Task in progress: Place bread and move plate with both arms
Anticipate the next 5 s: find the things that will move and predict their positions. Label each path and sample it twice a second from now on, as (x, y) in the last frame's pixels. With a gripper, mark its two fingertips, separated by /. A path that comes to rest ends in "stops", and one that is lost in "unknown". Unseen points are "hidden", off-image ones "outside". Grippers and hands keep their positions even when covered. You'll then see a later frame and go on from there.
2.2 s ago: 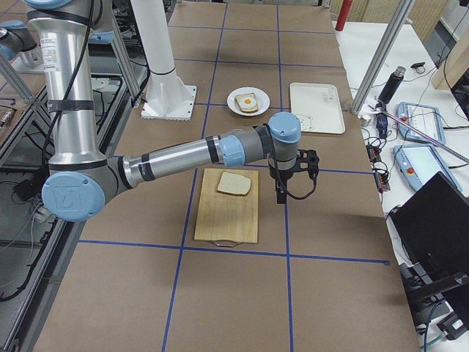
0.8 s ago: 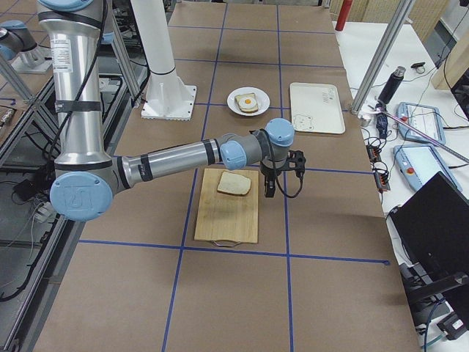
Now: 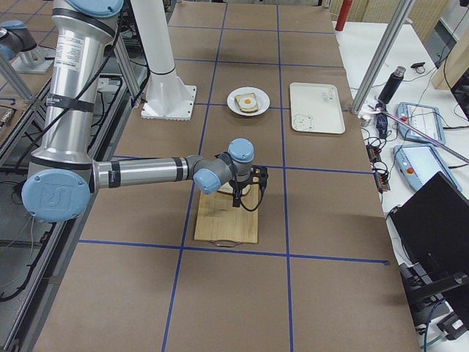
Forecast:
robot's right gripper: (238, 185)/(237, 205) (236, 184)/(233, 203) (234, 185)/(232, 203) (233, 190)/(232, 200) (233, 191)/(232, 200) (231, 194)/(231, 196) (231, 189)/(231, 190) (240, 171)/(240, 172) (257, 139)/(257, 139) (258, 105)/(257, 105) (249, 91)/(248, 91)

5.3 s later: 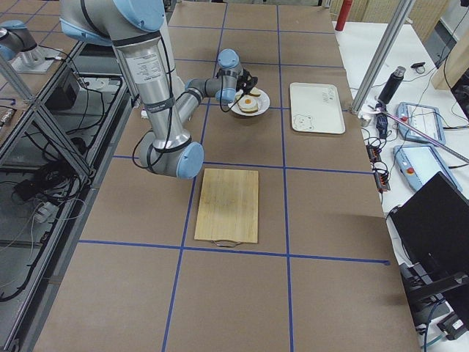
robot's left gripper: outside/(263, 2) outside/(263, 2) outside/(263, 2) outside/(263, 2) outside/(263, 2) outside/(263, 2) outside/(263, 2) outside/(263, 2) outside/(265, 1) (270, 7)/(270, 11) (267, 33)/(269, 36)
robot's right gripper: (243, 89)/(243, 89) (241, 92)/(241, 92) (239, 96)/(238, 96) (236, 98)/(236, 99) (239, 100)/(238, 101) (239, 100)/(239, 101) (239, 101)/(239, 101) (240, 101)/(239, 102) (244, 95)/(234, 104) (254, 99)/(244, 113) (270, 115)/(263, 131)

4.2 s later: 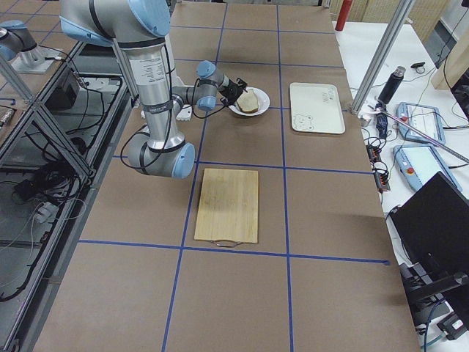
robot's left gripper: outside/(267, 2) (270, 16)/(271, 19) (263, 44)/(265, 47) (256, 68)/(261, 66) (245, 85)/(249, 82) (242, 89)/(245, 87) (241, 91)/(244, 89) stops
robot's right gripper: (246, 93)/(235, 106) (260, 104)/(251, 119) (274, 120)/(268, 136) (279, 128)/(275, 145) (285, 129)/(281, 146) stops

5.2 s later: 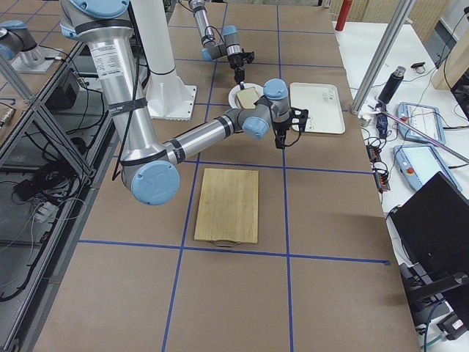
plain bread slice: (248, 98) (271, 89) (292, 85) (310, 91) (312, 95) (314, 98) stops
white round plate: (249, 98) (271, 89) (291, 85) (309, 91) (312, 95) (313, 98) stops
toast with fried egg: (248, 100) (270, 91) (291, 87) (309, 93) (312, 97) (313, 101) stops
robot's left gripper: (242, 90)/(242, 90) (256, 81)/(257, 80) (280, 80)/(280, 79) (295, 85)/(295, 85) (299, 91)/(300, 91) (298, 93)/(302, 91) (291, 83)/(297, 79) (285, 69)/(291, 64) (293, 42)/(297, 43) (295, 12)/(293, 20) (283, 6)/(280, 13)
robot's right gripper: (287, 131)/(283, 148) (287, 131)/(283, 148) (289, 132)/(285, 149) (288, 133)/(284, 151) (288, 135)/(283, 152) (287, 134)/(283, 152) (288, 134)/(283, 151) (292, 137)/(288, 155) (299, 144)/(297, 163) (298, 149)/(297, 168) (290, 161)/(294, 181)

